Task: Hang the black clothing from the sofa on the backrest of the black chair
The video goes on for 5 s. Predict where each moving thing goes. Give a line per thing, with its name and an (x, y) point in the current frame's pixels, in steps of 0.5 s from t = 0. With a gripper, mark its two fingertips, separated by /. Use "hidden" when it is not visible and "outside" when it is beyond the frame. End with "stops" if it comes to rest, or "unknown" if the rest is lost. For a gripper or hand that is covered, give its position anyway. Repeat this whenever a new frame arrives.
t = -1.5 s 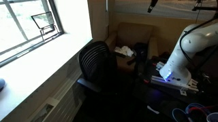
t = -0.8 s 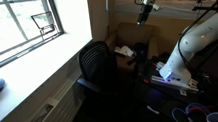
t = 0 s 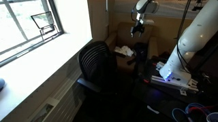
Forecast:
gripper: (139, 37)/(133, 37) (142, 47)/(135, 47) (140, 47)/(133, 46) (149, 47)/(143, 46) (149, 46)/(143, 44) (148, 47)/(144, 44) (147, 46)/(144, 42) (143, 46)/(140, 43) (145, 46)/(141, 43) (141, 49)/(137, 47) (141, 48)/(138, 46)

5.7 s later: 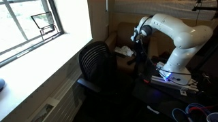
dark clothing: (139, 54) (137, 49) (132, 47) (124, 35) (117, 26) (109, 21) (94, 20) (89, 19) (85, 21) (77, 40) (90, 38)
gripper: (139, 42)/(138, 42) (136, 29)/(136, 29) (132, 29)/(131, 29) (128, 14)/(128, 14) outside outside outside outside outside (78, 6)/(78, 6) (86, 15)/(86, 15)

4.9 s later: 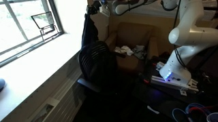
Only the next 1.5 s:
dark clothing: (90, 38) (92, 38) (94, 42) (95, 50)
gripper: (86, 15)/(85, 15) (91, 17)/(91, 17) (95, 16)/(94, 15) (96, 16)/(94, 15)

